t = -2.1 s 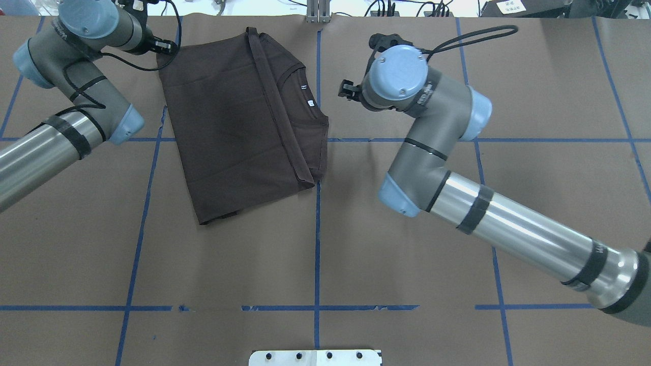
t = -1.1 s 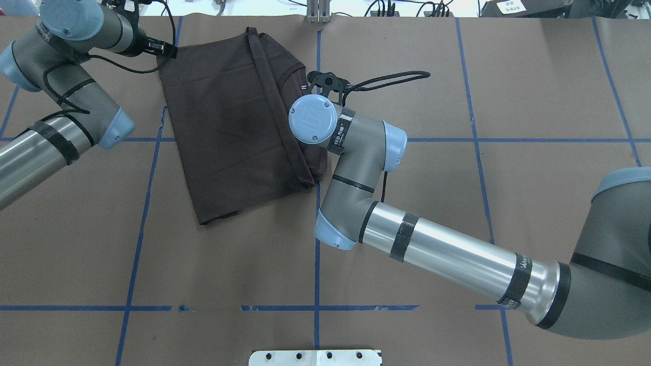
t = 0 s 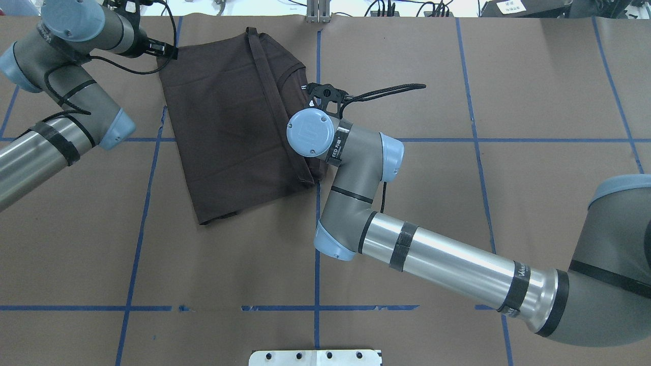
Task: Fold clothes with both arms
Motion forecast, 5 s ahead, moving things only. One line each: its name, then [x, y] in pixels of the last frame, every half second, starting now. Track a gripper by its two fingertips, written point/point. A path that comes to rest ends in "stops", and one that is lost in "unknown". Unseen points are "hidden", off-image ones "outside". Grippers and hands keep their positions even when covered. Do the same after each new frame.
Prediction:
dark brown T-shirt: [242, 123] [251, 130] [262, 139] [299, 164] [329, 185] stops
robot's right gripper: [316, 134]/[327, 137] [321, 136]/[322, 136] [341, 155]/[342, 156] [389, 213]/[390, 213] [402, 229]/[408, 229] [383, 242]/[414, 240] [370, 274]/[403, 266] [372, 282]/[392, 275] [368, 280]/[382, 275] [367, 280]/[380, 275] [362, 280]/[375, 275]

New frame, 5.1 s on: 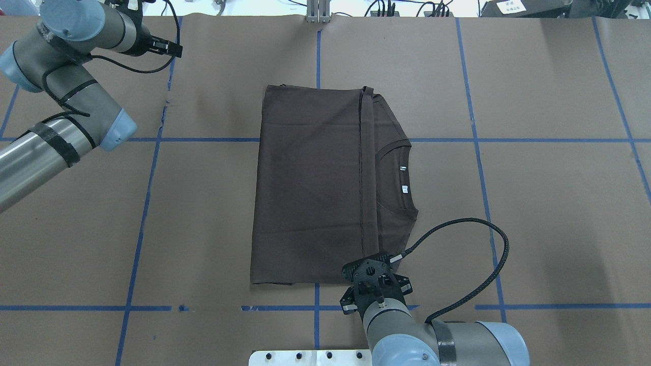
robot's left gripper: [145, 44]/[179, 53] [145, 44]/[179, 53] [145, 44]/[179, 53] [145, 43]/[180, 52] [144, 43]/[179, 53] [150, 46]/[184, 54] [179, 95]/[212, 96] [218, 192]/[249, 183] [253, 249]/[269, 239] [255, 270]/[272, 261] [257, 281]/[275, 271]
robot's right gripper: [360, 280]/[374, 275] [364, 276]/[376, 272] [371, 268]/[371, 268] [394, 268]/[394, 267] [401, 282]/[403, 281] [380, 281]/[407, 280] [374, 258]/[414, 261] [400, 232]/[436, 242] [411, 212]/[444, 229] stops

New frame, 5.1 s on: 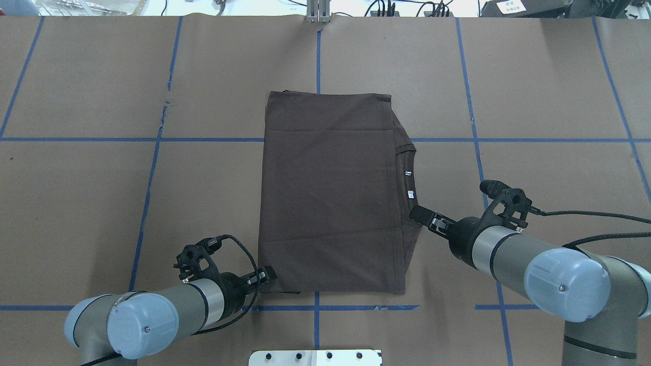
robot's left gripper: [258, 282]/[276, 273] [261, 282]/[275, 275] [262, 284]/[275, 276] [264, 290]/[277, 283] [271, 292]/[277, 289] [274, 291]/[275, 290] [277, 290]/[277, 290] [279, 290]/[279, 290] stops
robot's right gripper: [413, 212]/[446, 229] [413, 211]/[446, 229] [413, 212]/[446, 229] [413, 211]/[446, 229] [414, 212]/[446, 229] [402, 211]/[432, 229] [382, 232]/[408, 248] [388, 256]/[415, 270] [387, 254]/[410, 265] stops

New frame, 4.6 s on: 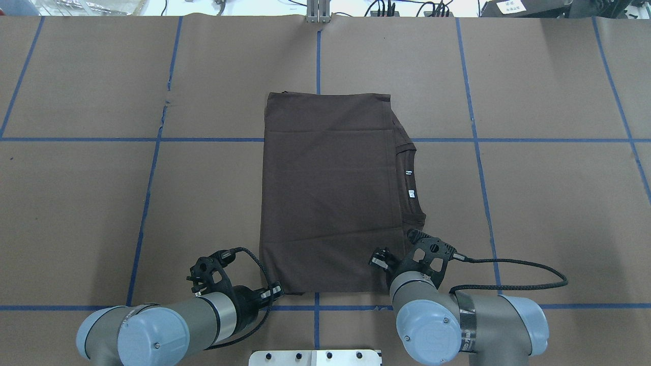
dark brown T-shirt: [337, 193] [337, 193] [337, 193] [337, 193] [337, 193] [334, 198] [323, 233] [320, 218] [320, 206] [320, 198] [320, 194]
robot's left gripper: [282, 291]/[282, 291] [282, 291]/[282, 291] [282, 291]/[282, 291] [282, 291]/[282, 291] [283, 290]/[283, 290] [282, 289]/[282, 288] [259, 304]/[259, 304] [261, 245]/[262, 244] [257, 180]/[257, 180] [250, 157]/[250, 157] [247, 154]/[248, 154]
robot's right gripper: [385, 252]/[407, 262] [386, 252]/[408, 263] [386, 254]/[409, 264] [392, 256]/[401, 261] [394, 257]/[395, 258] [386, 250]/[388, 251] [398, 263]/[400, 263] [383, 241]/[385, 241] [371, 192]/[372, 192] [360, 165]/[361, 166] [360, 163]/[361, 164]

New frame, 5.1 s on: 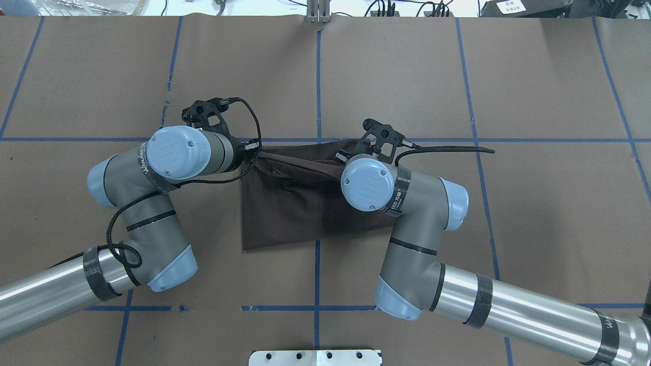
robot's left gripper: [248, 153]/[249, 153] [235, 145]/[256, 142] [219, 134]/[255, 131] [218, 133]/[254, 130] [218, 133]/[253, 130] [217, 133]/[253, 130] [217, 133]/[253, 130] [223, 137]/[258, 134] stops
robot's right gripper: [359, 162]/[361, 163] [343, 155]/[364, 161] [322, 170]/[359, 175] [326, 189]/[363, 186] [340, 192]/[376, 184] [353, 163]/[387, 154] [366, 114]/[401, 105] [358, 96]/[395, 92] [337, 115]/[368, 117] [336, 133]/[354, 136] [340, 140]/[352, 142]

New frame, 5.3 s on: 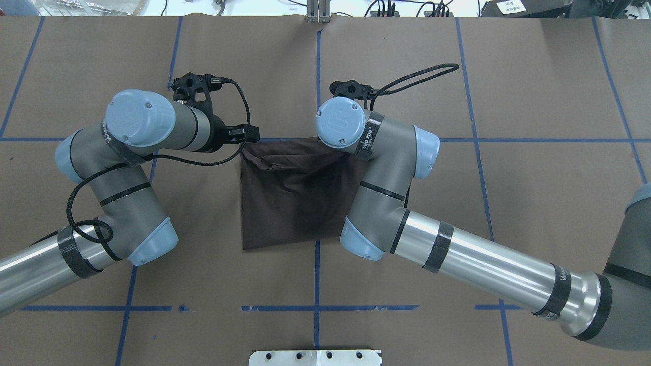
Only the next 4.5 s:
robot's left gripper: [220, 141]/[255, 138] [220, 141]/[255, 138] [220, 142]/[256, 138] [228, 149]/[263, 143] [249, 160]/[282, 151] [265, 155]/[278, 150] [266, 156]/[283, 145] [264, 155]/[278, 144] [263, 159]/[276, 148] [265, 152]/[266, 152]
robot's right gripper: [346, 141]/[350, 141] [357, 132]/[358, 132] [361, 127]/[367, 128] [347, 100]/[381, 104] [350, 94]/[388, 98] [353, 95]/[391, 99] [356, 96]/[394, 100] [359, 98]/[396, 102] stops

